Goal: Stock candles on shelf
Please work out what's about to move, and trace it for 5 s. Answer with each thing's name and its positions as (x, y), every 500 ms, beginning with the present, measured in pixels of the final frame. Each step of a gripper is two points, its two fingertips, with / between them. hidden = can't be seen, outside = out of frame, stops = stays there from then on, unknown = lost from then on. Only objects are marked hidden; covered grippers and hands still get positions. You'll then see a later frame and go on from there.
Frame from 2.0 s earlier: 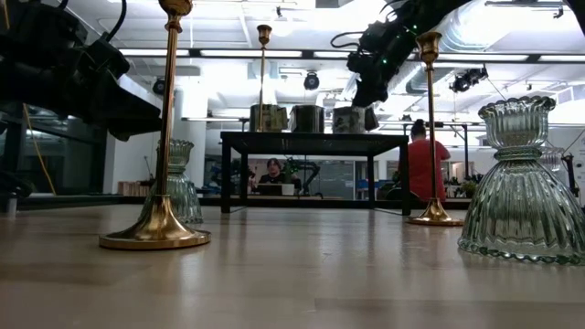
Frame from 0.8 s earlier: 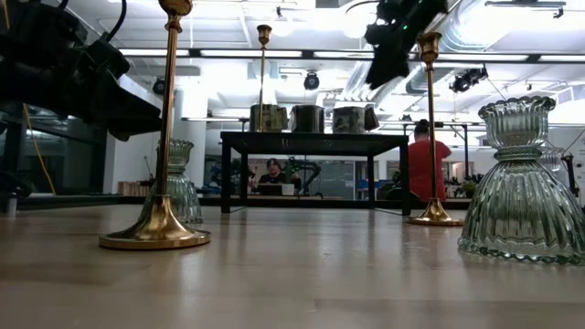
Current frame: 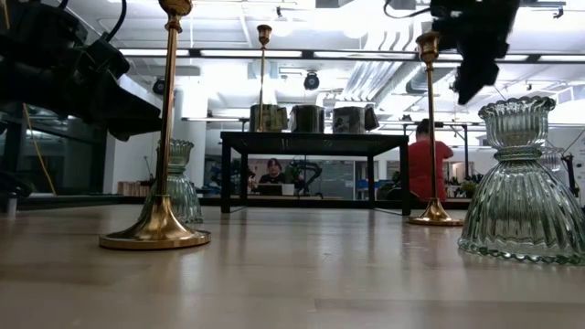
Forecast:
tall brass candlestick: (432, 133) (432, 133) (432, 133) (432, 133) (432, 133) (432, 133) (426, 124) (406, 78) (367, 20) (354, 38) (345, 68)
robot's right gripper: (458, 93)/(457, 102) (436, 116)/(431, 125) (444, 113)/(436, 122) (432, 108)/(426, 117) (422, 100)/(417, 110) (422, 103)/(421, 106) (417, 98)/(417, 99) (403, 53)/(402, 53) outside outside (341, 56)/(341, 56)

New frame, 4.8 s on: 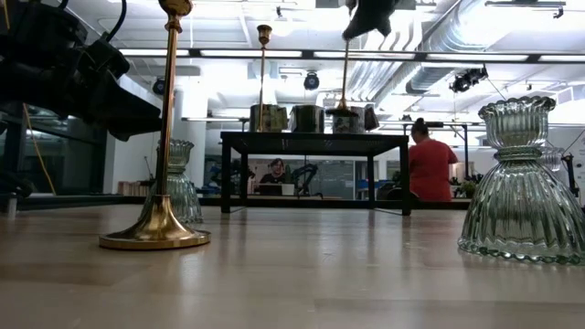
tall brass candlestick: (346, 60) (345, 80) (356, 85) (357, 85) stops
robot's left gripper: (169, 126)/(160, 114) (169, 126)/(160, 114) (169, 126)/(160, 114) (169, 126)/(160, 114) (169, 126)/(160, 114) (169, 126)/(160, 114) (169, 126)/(160, 114) (171, 120)/(163, 105) (161, 105)/(142, 83) (157, 88)/(127, 65) (159, 86)/(119, 64)
robot's right gripper: (345, 36)/(345, 36) (341, 66)/(341, 66) (352, 74)/(353, 74) (354, 74)/(354, 75) (355, 75)/(356, 76) (354, 71)/(359, 76) (381, 49)/(387, 57) (413, 12)/(415, 29) (425, 7)/(426, 24) (434, 32)/(436, 44) (439, 20)/(441, 33)

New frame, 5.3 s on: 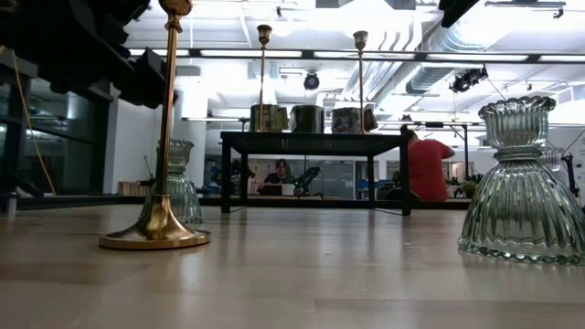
short brass candlestick: (164, 133) (164, 133) (164, 133) (164, 133) (180, 126) (233, 92) (289, 56) (296, 69) (302, 82) (307, 93) (306, 93)
robot's left gripper: (174, 98)/(134, 77) (189, 87)/(138, 54) (205, 68)/(165, 32) (197, 62)/(175, 43) (187, 55)/(184, 54) (261, 21)/(261, 21) (288, 20)/(288, 19) (291, 43)/(291, 42) (315, 59)/(315, 58) (307, 76)/(308, 76) (306, 79)/(307, 78)
robot's right gripper: (443, 13)/(445, 27) outside/(454, 16) outside/(460, 4) outside/(461, 2) outside/(458, 2) outside/(454, 2) outside outside stops

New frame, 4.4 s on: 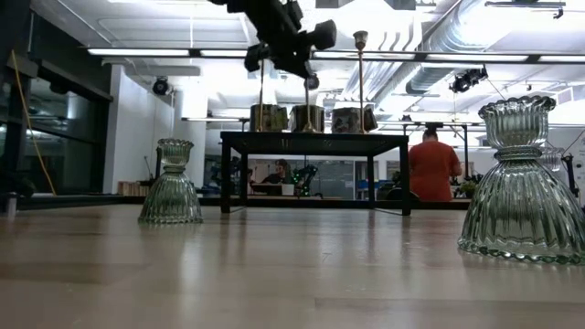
robot's left gripper: (309, 74)/(309, 74) (306, 79)/(307, 78) (306, 79)/(308, 78) (307, 79)/(312, 78) (302, 86)/(309, 85) (293, 90)/(310, 90) (290, 65)/(307, 65) (270, 12)/(287, 9) outside outside outside
robot's right gripper: outside outside outside outside outside outside (463, 21)/(466, 32) (494, 79)/(513, 88) (558, 148)/outside (555, 175)/outside (524, 172)/(553, 176)

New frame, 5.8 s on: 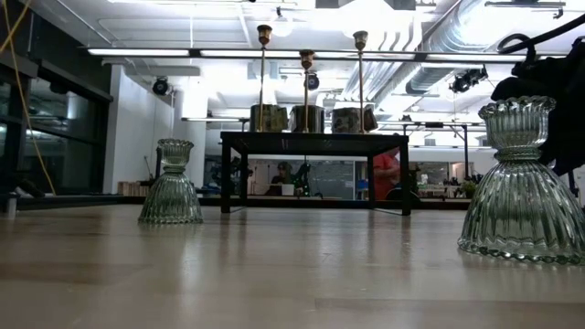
clear ribbed glass candle holder: (549, 180) (525, 167) (501, 154) (459, 137) (407, 118) (354, 98) (349, 109) (351, 112) stops
robot's left gripper: outside outside (253, 2)/outside (233, 13)/(251, 12) (219, 18)/(237, 19) stops
robot's right gripper: (523, 173)/(539, 174) (525, 173)/(539, 174) (515, 158)/(528, 160) (429, 100)/(439, 104) (355, 66)/(363, 72) (337, 71)/(345, 76) (346, 95)/(356, 98) (347, 105)/(357, 107) stops

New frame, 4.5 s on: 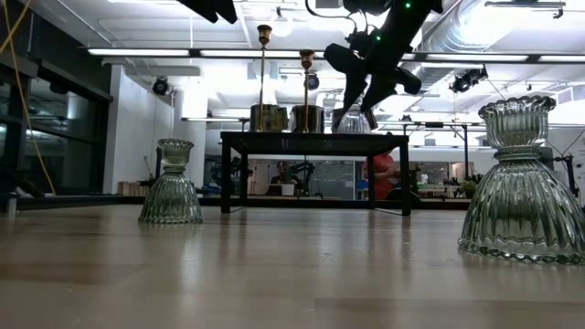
green ribbed glass candle holder: (522, 185) (522, 185) (522, 185) (522, 185) (522, 185) (522, 185) (521, 185) (513, 185) (509, 185) stops
robot's right gripper: (347, 108)/(358, 111) (344, 107)/(359, 111) (344, 98)/(360, 103) (365, 75)/(380, 82) (417, 74)/(428, 81) (561, 120)/(539, 135) outside/(552, 143) (561, 182)/(514, 189) (536, 148)/(490, 162) (515, 144)/(476, 161) (506, 143)/(467, 160)

